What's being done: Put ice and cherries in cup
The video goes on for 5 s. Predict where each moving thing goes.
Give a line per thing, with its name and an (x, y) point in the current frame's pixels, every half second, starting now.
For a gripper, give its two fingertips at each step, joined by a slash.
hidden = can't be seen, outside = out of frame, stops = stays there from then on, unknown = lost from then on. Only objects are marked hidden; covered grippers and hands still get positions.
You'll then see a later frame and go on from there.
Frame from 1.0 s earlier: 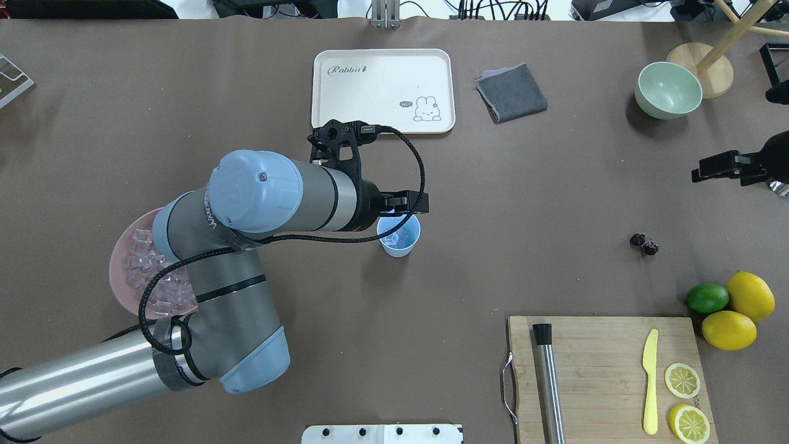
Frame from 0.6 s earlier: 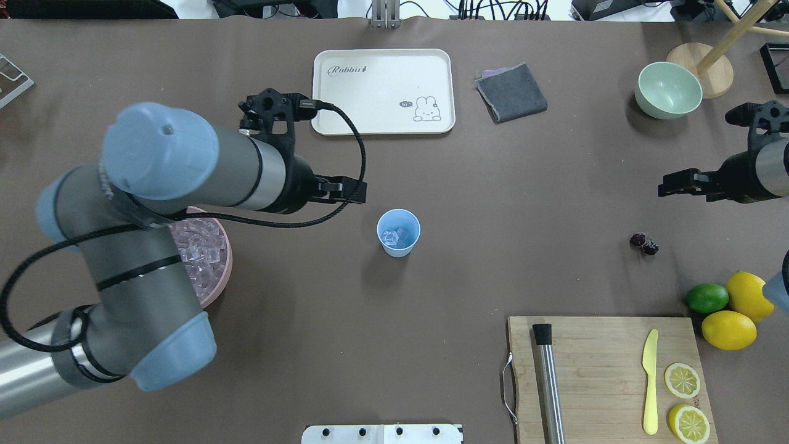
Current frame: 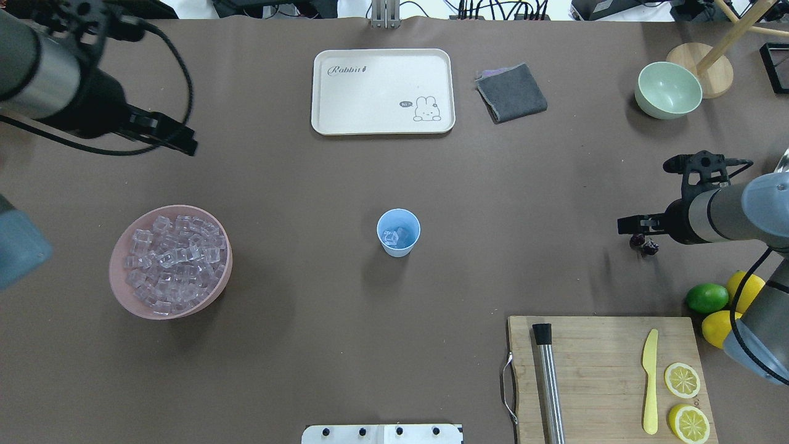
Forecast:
pair of dark cherries: (644, 244) (644, 244) (644, 244) (644, 244) (641, 239) (627, 220) (556, 194) hidden hidden hidden hidden
robot's left gripper: (143, 136)/(197, 150) (5, 115)/(57, 135) outside/(39, 141) outside/(38, 143) outside/(39, 144) outside outside outside outside stops
robot's right gripper: (622, 227)/(667, 226) (615, 246)/(659, 239) (625, 244)/(661, 232) (639, 237)/(655, 230) (648, 232)/(649, 232) (628, 210)/(629, 210) (569, 178)/(570, 178) (472, 181)/(473, 181) (420, 195)/(422, 195) (398, 197)/(399, 197) (396, 205)/(398, 205)

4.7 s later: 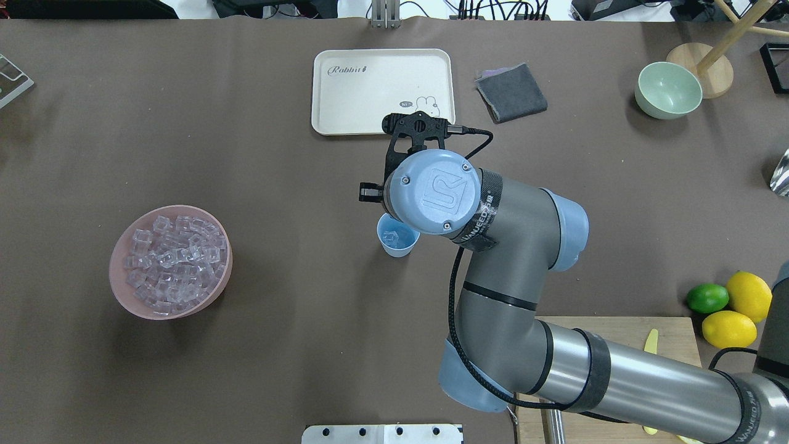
robot's right gripper: (396, 197)/(397, 197) (400, 215)/(401, 215) (402, 219)/(403, 219) (392, 219)/(420, 219) (400, 200)/(451, 200) (515, 142)/(568, 132) (692, 120)/(748, 103) outside outside outside outside

